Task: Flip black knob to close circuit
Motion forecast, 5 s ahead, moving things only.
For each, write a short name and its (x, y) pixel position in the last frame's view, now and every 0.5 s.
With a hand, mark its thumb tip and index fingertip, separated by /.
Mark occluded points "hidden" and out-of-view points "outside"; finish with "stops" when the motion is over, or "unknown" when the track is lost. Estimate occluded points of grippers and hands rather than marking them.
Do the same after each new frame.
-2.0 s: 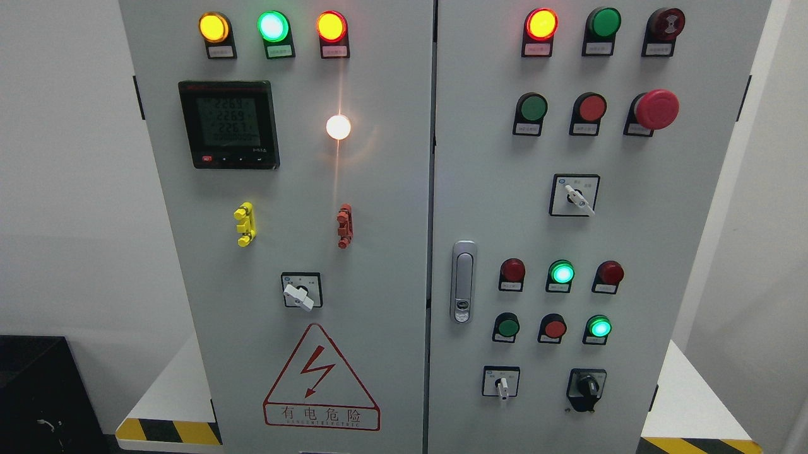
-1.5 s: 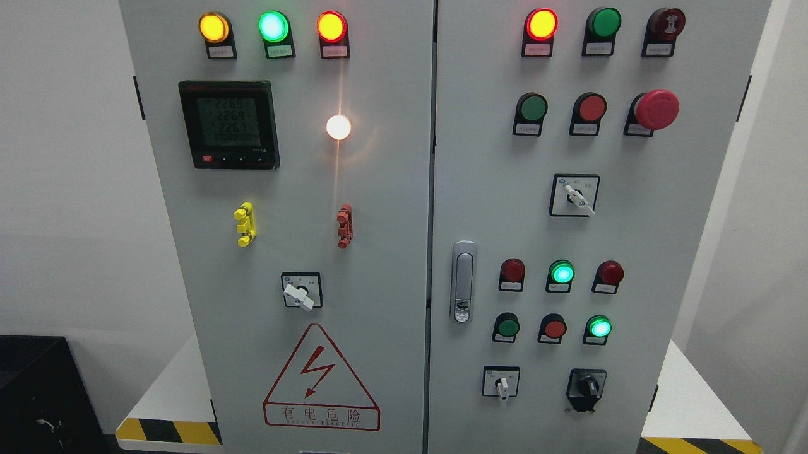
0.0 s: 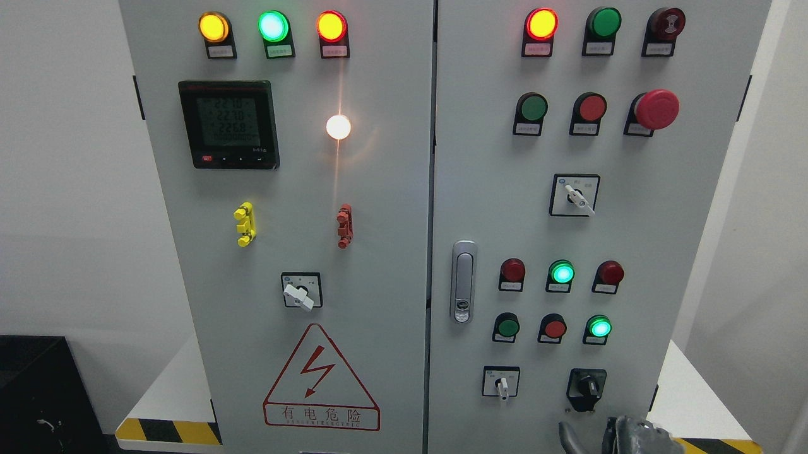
robot hand: (562, 424)/(606, 449) (565, 413)/(609, 445) (568, 405)/(611, 438) (572, 403)/(616, 436) (576, 402)/(621, 436) (580, 402)/(626, 436) (586, 404)/(632, 436) (591, 406)/(636, 434) stops

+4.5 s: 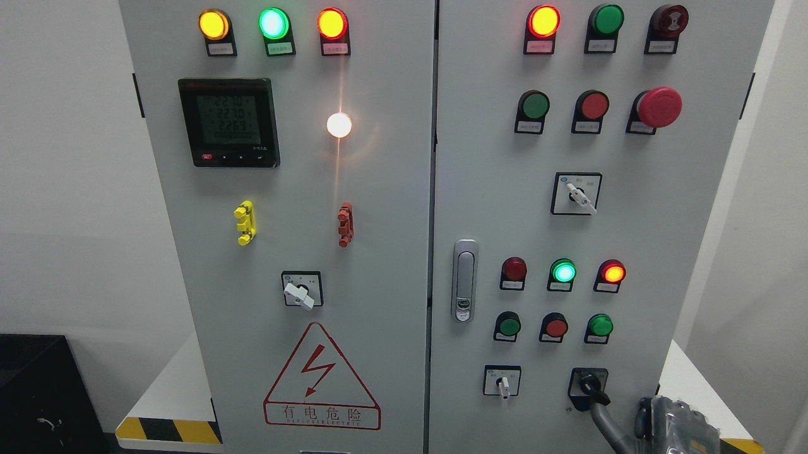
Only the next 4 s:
robot hand: (595, 406)/(640, 434) (593, 405)/(636, 433) (582, 404)/(625, 436) (574, 418)/(617, 447) (570, 438)/(610, 452) (567, 450)/(606, 453) outside (595, 445)/(631, 453) (578, 441)/(622, 453)

